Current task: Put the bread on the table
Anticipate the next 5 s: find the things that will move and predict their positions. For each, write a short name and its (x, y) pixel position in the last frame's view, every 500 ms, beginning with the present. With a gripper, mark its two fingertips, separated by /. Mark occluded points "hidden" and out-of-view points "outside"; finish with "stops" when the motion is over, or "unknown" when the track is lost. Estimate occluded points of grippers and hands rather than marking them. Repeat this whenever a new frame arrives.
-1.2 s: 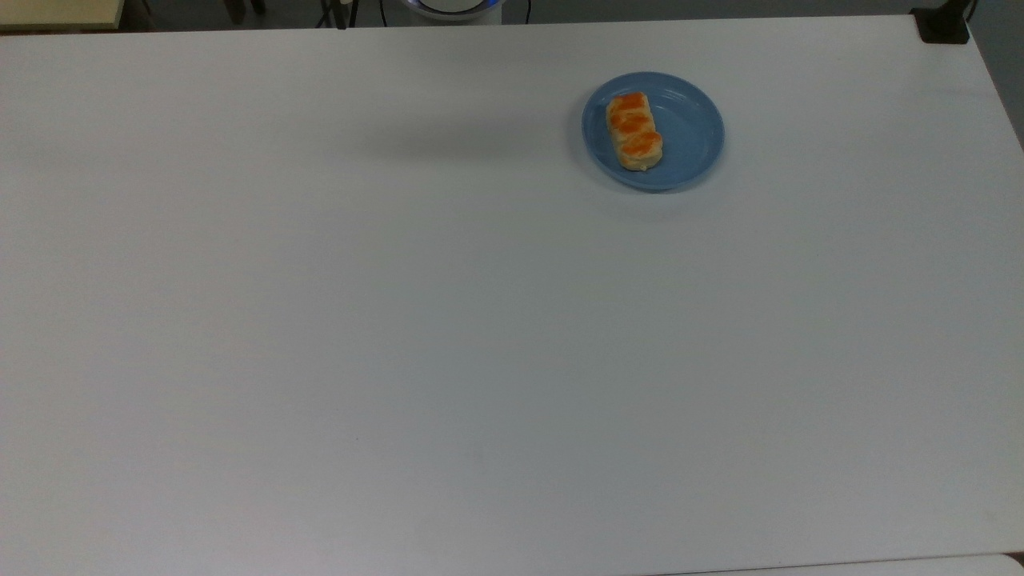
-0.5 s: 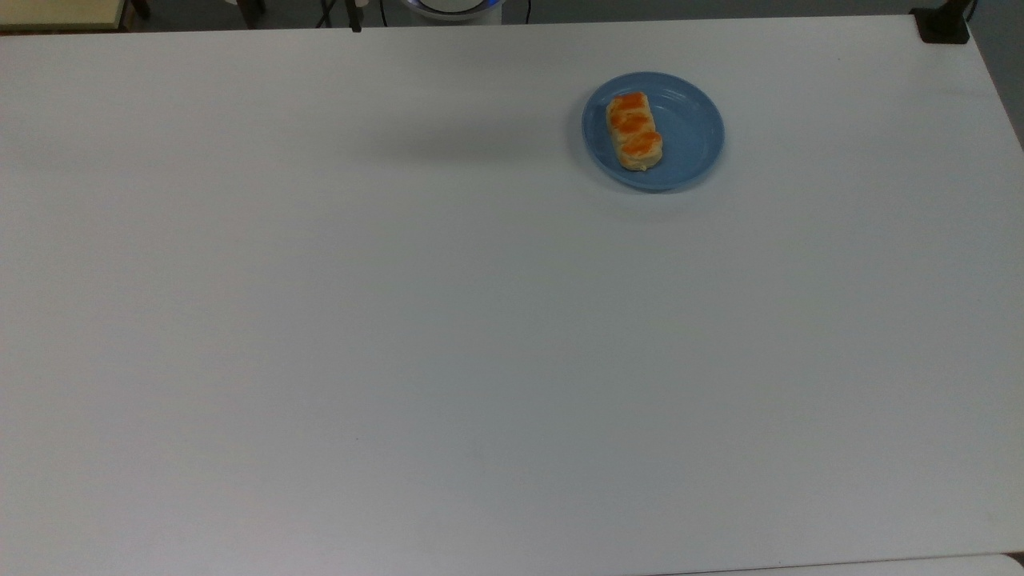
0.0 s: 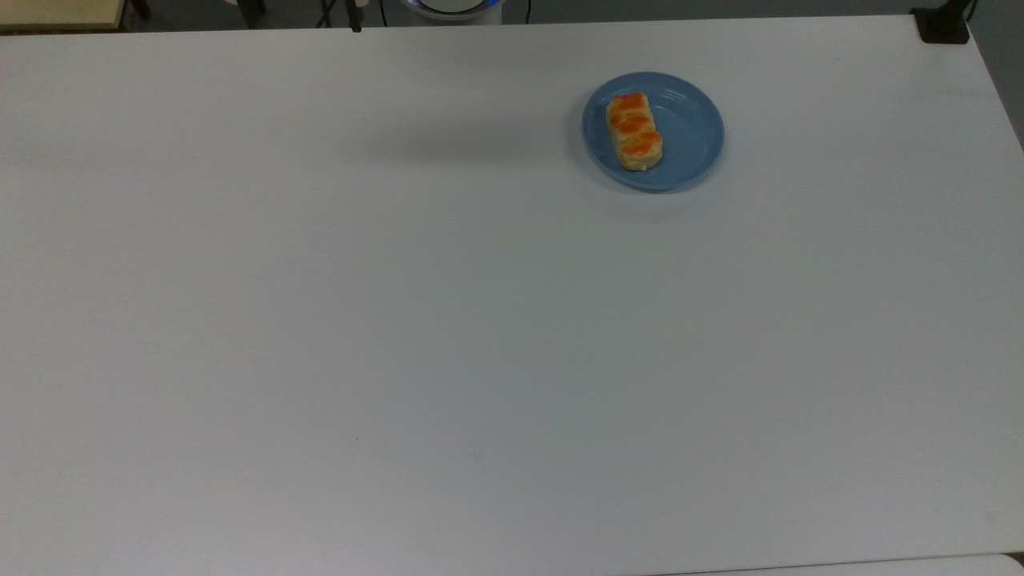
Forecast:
gripper: (260, 22)/(354, 23) (260, 23)/(354, 24) (265, 26)/(358, 26) (331, 45)/(422, 39) (417, 38)/(501, 22) (506, 47)/(582, 31) (568, 71)/(634, 55) (611, 113)/(670, 93) (612, 126)/(662, 107) (620, 147)/(663, 133) (621, 140)/(646, 134)

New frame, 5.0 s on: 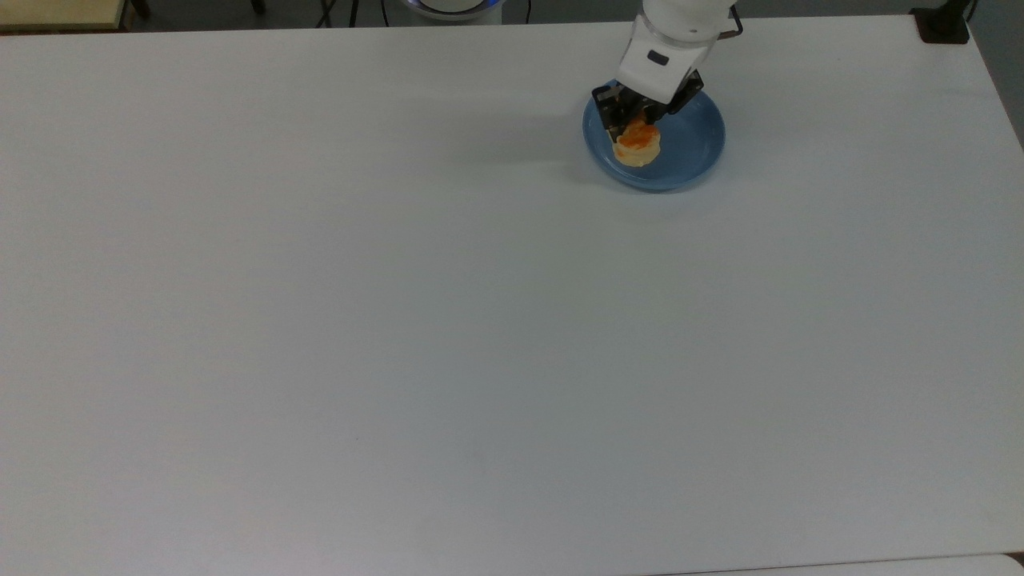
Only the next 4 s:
golden bread roll: (634, 128) (510, 161) (392, 174) (379, 226) (379, 258) stops
gripper: (619, 139)/(644, 134) (498, 168)/(528, 163) (377, 182)/(411, 178) (366, 238)/(397, 234) (369, 275)/(398, 270) (342, 278)/(412, 273) (299, 206)/(379, 213) outside/(313, 2) outside

